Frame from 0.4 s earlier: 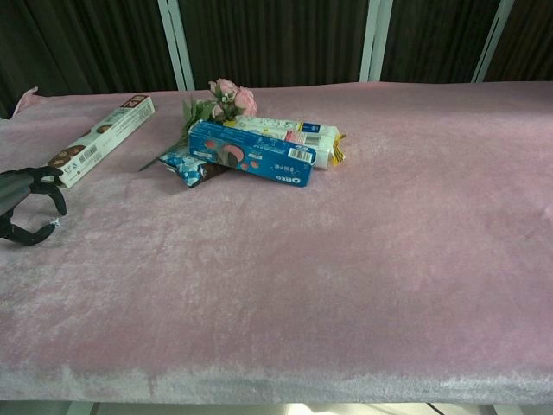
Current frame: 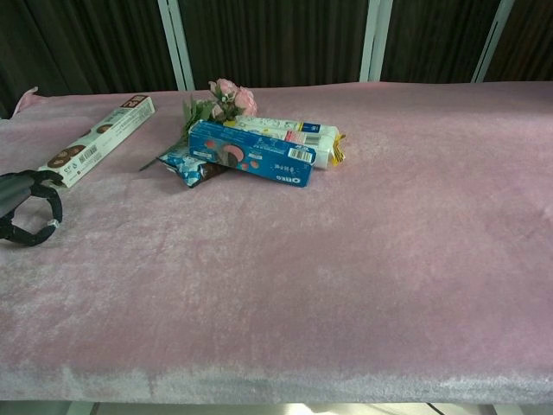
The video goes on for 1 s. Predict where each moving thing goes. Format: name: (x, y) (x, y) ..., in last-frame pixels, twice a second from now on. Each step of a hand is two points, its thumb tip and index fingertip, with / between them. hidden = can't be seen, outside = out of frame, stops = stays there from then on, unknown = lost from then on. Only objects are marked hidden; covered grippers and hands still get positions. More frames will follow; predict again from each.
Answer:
small white die: (54, 224) (55, 207) (86, 233)
black robot hand: (54, 227)/(59, 220) (54, 210)/(59, 204) (61, 208)/(78, 188)

